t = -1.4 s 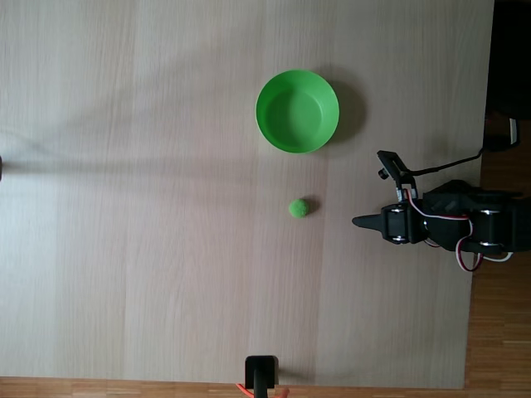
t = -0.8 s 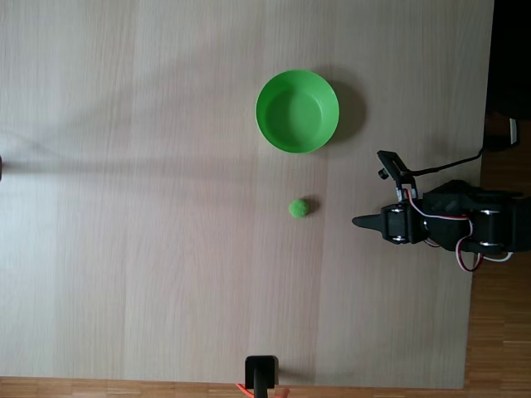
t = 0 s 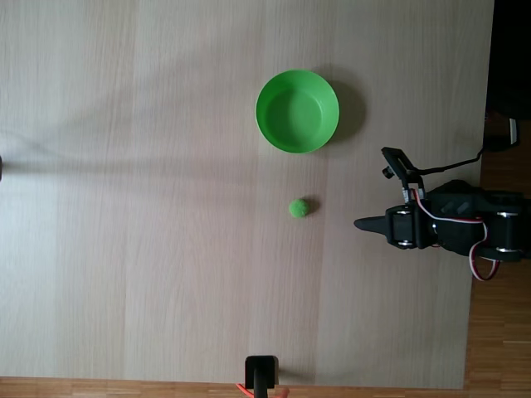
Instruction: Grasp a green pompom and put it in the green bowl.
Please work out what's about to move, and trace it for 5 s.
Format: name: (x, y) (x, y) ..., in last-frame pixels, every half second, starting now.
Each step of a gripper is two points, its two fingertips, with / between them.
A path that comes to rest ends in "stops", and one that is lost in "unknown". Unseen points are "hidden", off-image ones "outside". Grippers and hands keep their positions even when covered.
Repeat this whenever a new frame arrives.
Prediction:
gripper: (356, 219)/(356, 219) (329, 221)/(329, 221) (320, 199)/(298, 197) (321, 207)/(288, 208) (315, 200)/(283, 200) (318, 201)/(286, 201) (317, 206)/(285, 207) (317, 206)/(293, 207) (317, 203)/(315, 203) (309, 193)/(306, 193) (321, 103)/(319, 102)

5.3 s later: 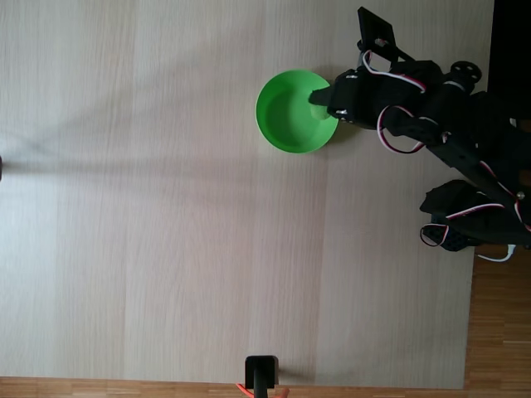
gripper: (322, 97)/(310, 93) (318, 115)/(280, 105) (335, 188)/(327, 190) (355, 218)/(355, 218) (357, 220)/(357, 220) (355, 220)/(355, 220) (355, 221)/(355, 221) (358, 219)/(358, 219) (359, 213)/(359, 213) stops

